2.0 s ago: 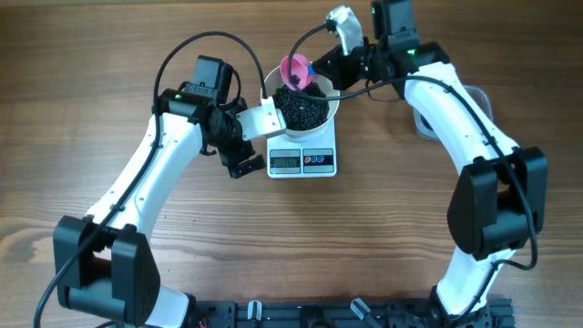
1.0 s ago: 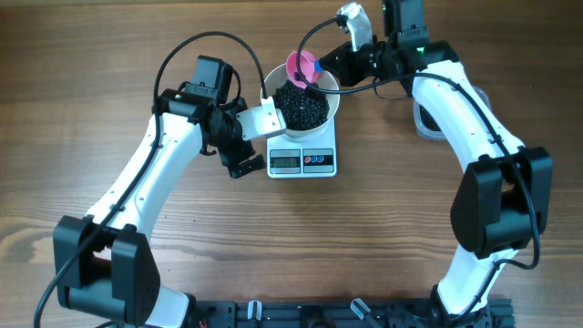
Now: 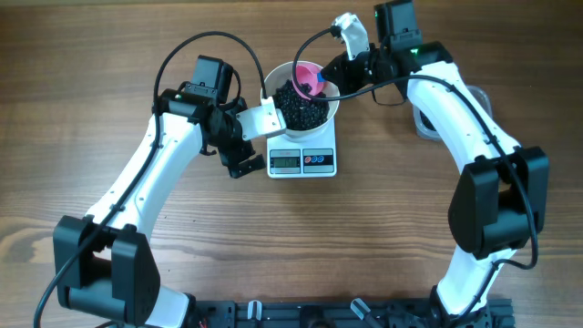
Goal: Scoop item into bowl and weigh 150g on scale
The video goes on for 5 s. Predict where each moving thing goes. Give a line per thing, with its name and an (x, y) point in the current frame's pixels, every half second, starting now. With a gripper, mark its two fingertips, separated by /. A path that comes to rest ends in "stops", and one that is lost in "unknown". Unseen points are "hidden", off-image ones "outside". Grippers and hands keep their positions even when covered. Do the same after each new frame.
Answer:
pink scoop with blue handle: (323, 77) (322, 79) (313, 85) (308, 79) (310, 73) (312, 73) (317, 98) (318, 100) (321, 89) (339, 53) (371, 50)
robot's right gripper: (324, 73)/(324, 73) (322, 75)/(322, 75) (314, 81)/(315, 81) (311, 74)/(311, 74) (316, 65)/(317, 65) (321, 73)/(321, 73) (325, 97)/(325, 97) (326, 98)/(326, 98) (323, 73)/(324, 73) (357, 39)/(357, 39) (389, 44)/(389, 44)

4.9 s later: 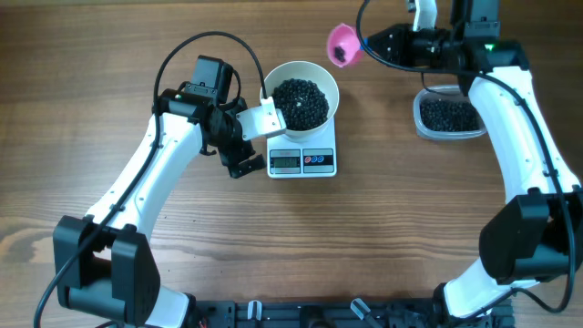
pink scoop with blue handle: (360, 45) (415, 70) (449, 87) (398, 71) (347, 56) (327, 49) (328, 48) (328, 47) (329, 45) (330, 43) (326, 46)
robot's right gripper: (373, 42)/(373, 42) (453, 76)/(453, 76) (468, 87)/(469, 87) (391, 27)/(392, 27) (339, 45)/(339, 45) (331, 49)/(331, 48) (333, 48)/(334, 47) (334, 42)/(334, 42) (333, 42)/(334, 41) (336, 40)/(336, 40) (326, 43)/(327, 42)

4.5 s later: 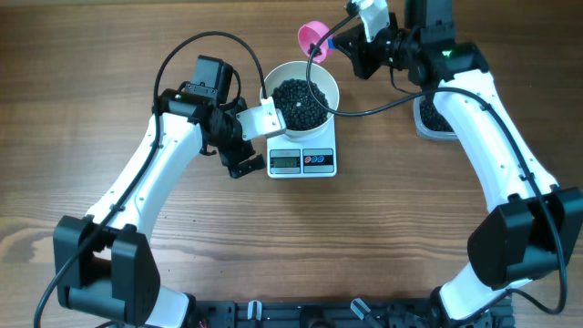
pink scoop with blue handle: (330, 43) (326, 46) (321, 50) (323, 54) (326, 56) (322, 51) (346, 50) (370, 48) (388, 47) (399, 46) (404, 41)
robot's right gripper: (336, 40)/(336, 40) (326, 43)/(327, 42) (330, 43)/(331, 43) (330, 51)/(330, 50) (331, 53)/(331, 52) (327, 49)/(327, 48) (355, 47)/(355, 47) (388, 45)/(389, 45) (399, 44)/(399, 45) (409, 43)/(409, 44) (414, 40)/(415, 41)

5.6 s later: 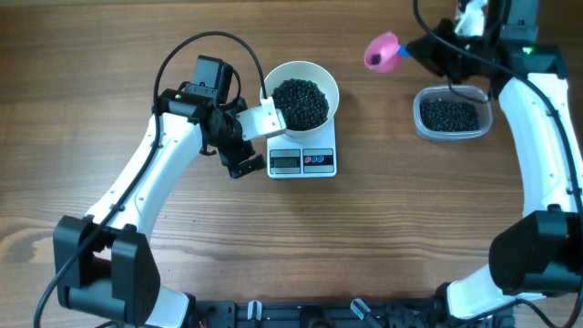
pink scoop with blue handle: (399, 51) (434, 77) (468, 103) (472, 106) (477, 109) stops
robot's right gripper: (410, 49)/(410, 49) (469, 96)/(469, 97) (464, 90)/(477, 102) (478, 70)/(512, 101) (482, 49)/(515, 80) (481, 49)/(514, 80) (481, 49)/(514, 80) (481, 49)/(514, 80) (481, 49)/(514, 80) (464, 46)/(498, 75) (433, 30)/(474, 55)

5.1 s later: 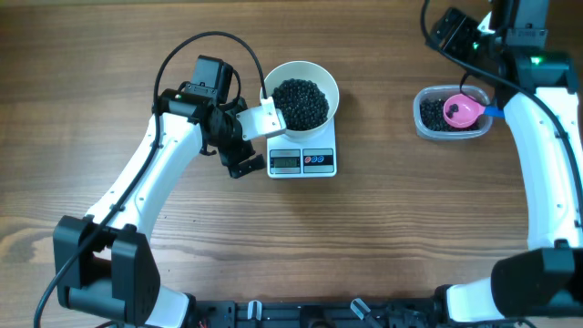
robot's right gripper: (436, 25)/(477, 50) outside (508, 29)/outside (478, 121)/(545, 115) (468, 166)/(531, 157) (443, 161)/(497, 155) (423, 167)/(468, 166) stops

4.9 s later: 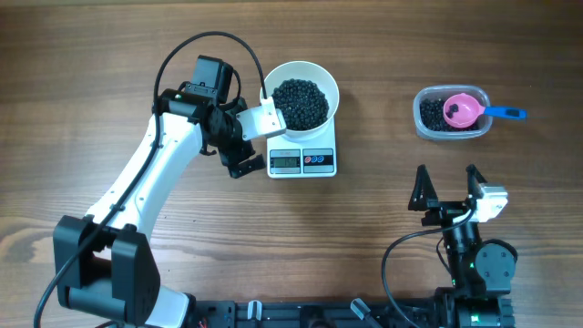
robot's left gripper: (249, 123)/(262, 164) (249, 123)/(262, 164) (264, 130)/(281, 166) (273, 125)/(300, 147) (195, 89)/(250, 101) (181, 107)/(233, 116) (169, 137)/(220, 152) (151, 159)/(203, 173) (155, 160)/(205, 174) (174, 173)/(217, 176) (174, 174)/(218, 177)

